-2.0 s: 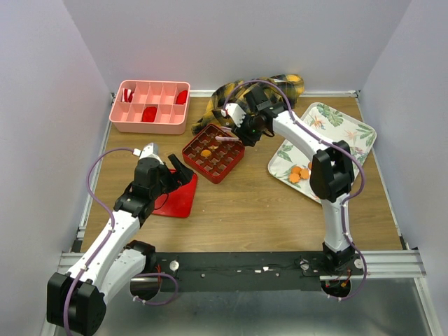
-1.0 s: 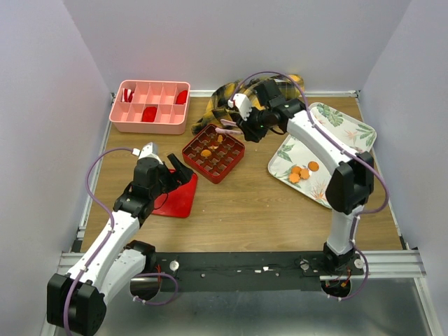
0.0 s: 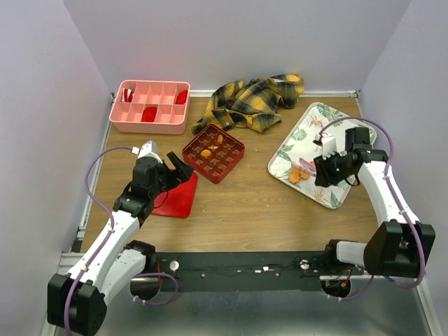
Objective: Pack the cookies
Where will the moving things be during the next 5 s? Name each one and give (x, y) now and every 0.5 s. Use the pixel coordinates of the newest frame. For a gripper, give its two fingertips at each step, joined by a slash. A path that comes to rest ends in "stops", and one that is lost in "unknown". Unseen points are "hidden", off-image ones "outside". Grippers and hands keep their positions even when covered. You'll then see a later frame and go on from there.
orange flower-shaped cookie: (305, 174) (305, 174) (305, 174) (305, 171) (305, 170) (304, 169) (299, 162) (279, 151) (230, 143) (221, 145) (222, 146)
pink tongs: (305, 167) (314, 182) (316, 185) (314, 179) (312, 174) (311, 173) (307, 167) (288, 155) (241, 145) (231, 145) (231, 147)
robot's right gripper: (317, 183)/(323, 180) (325, 198)/(331, 194) (327, 200)/(334, 197) (327, 196)/(333, 193) (324, 192)/(330, 188) (323, 189)/(329, 185) (324, 184)/(330, 181) (311, 172)/(315, 168) (263, 156)/(265, 150) (247, 154)/(249, 148) (248, 155)/(250, 149)

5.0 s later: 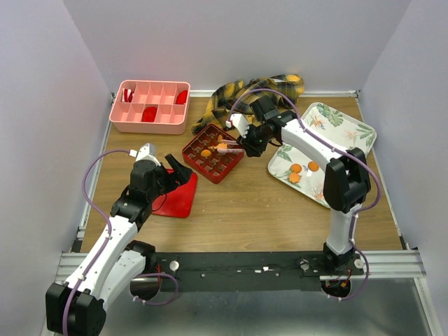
orange flower-shaped cookie: (294, 178) (294, 178) (294, 178) (294, 178) (294, 178) (294, 178) (294, 178) (293, 177) (293, 176) (293, 174) (294, 168)
pink tongs: (231, 147) (231, 149) (230, 144) (248, 147) (286, 164) (307, 177) (311, 182) (308, 183) (305, 181) (303, 179) (302, 172)
robot's right gripper: (248, 156)/(250, 149) (247, 159)/(249, 152) (245, 155)/(248, 148) (260, 158)/(264, 151) (298, 177)/(303, 173) (320, 193)/(326, 188) (325, 196)/(330, 191) (324, 196)/(329, 191) (320, 193)/(325, 188) (317, 190)/(321, 185) (317, 181)/(321, 176)

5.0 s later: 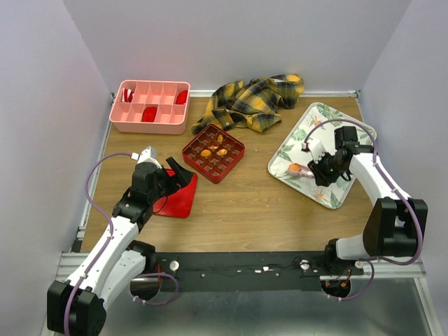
orange flower-shaped cookie: (294, 168) (258, 148) (232, 138) (229, 139) (229, 141) (229, 144) stops
pink tongs: (302, 172) (267, 150) (242, 139) (239, 140) (239, 140) (239, 139) (244, 140) (269, 153) (295, 165) (306, 172) (306, 172)
robot's right gripper: (317, 183)/(321, 179) (295, 164)/(298, 159) (256, 148)/(259, 143) (254, 149)/(256, 143) (254, 150)/(257, 143) (254, 149)/(257, 142) (255, 148)/(258, 141) (269, 157)/(273, 151) (302, 177)/(308, 172) (319, 186)/(325, 182) (321, 186)/(326, 182)

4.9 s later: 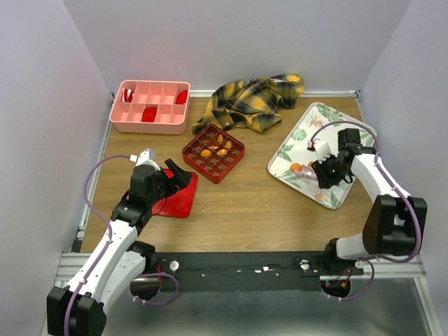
round orange cookie: (296, 168) (296, 167) (295, 167) (295, 166) (296, 165) (287, 158) (252, 148) (226, 152) (214, 158) stops
pink tongs: (307, 172) (306, 171) (304, 169) (303, 168) (304, 167) (296, 160) (262, 149) (236, 152) (225, 157) stops
robot's right gripper: (321, 186)/(326, 182) (321, 184)/(326, 179) (318, 183)/(324, 177) (318, 181)/(323, 176) (320, 180)/(324, 174) (314, 173)/(318, 168) (279, 159)/(282, 153) (246, 159)/(247, 152) (243, 163)/(244, 157) stops

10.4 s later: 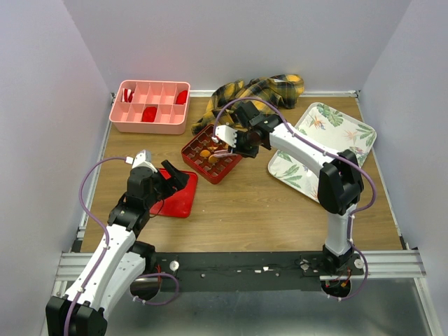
round orange cookie: hidden hidden hidden (313, 166) (313, 166) (313, 166) (313, 165) (313, 164) (311, 162) (287, 153) (264, 146)
pink tongs: (225, 154) (226, 156) (227, 156) (259, 154) (313, 159) (325, 170) (322, 170) (320, 167) (317, 165) (295, 157) (273, 148)
robot's right gripper: (243, 156)/(244, 152) (244, 158)/(245, 154) (244, 162)/(245, 158) (270, 151)/(272, 148) (327, 175)/(330, 173) (335, 186)/(340, 183) (333, 185)/(340, 182) (332, 182)/(338, 178) (332, 181)/(338, 177) (315, 173)/(320, 168) (267, 159)/(270, 153)

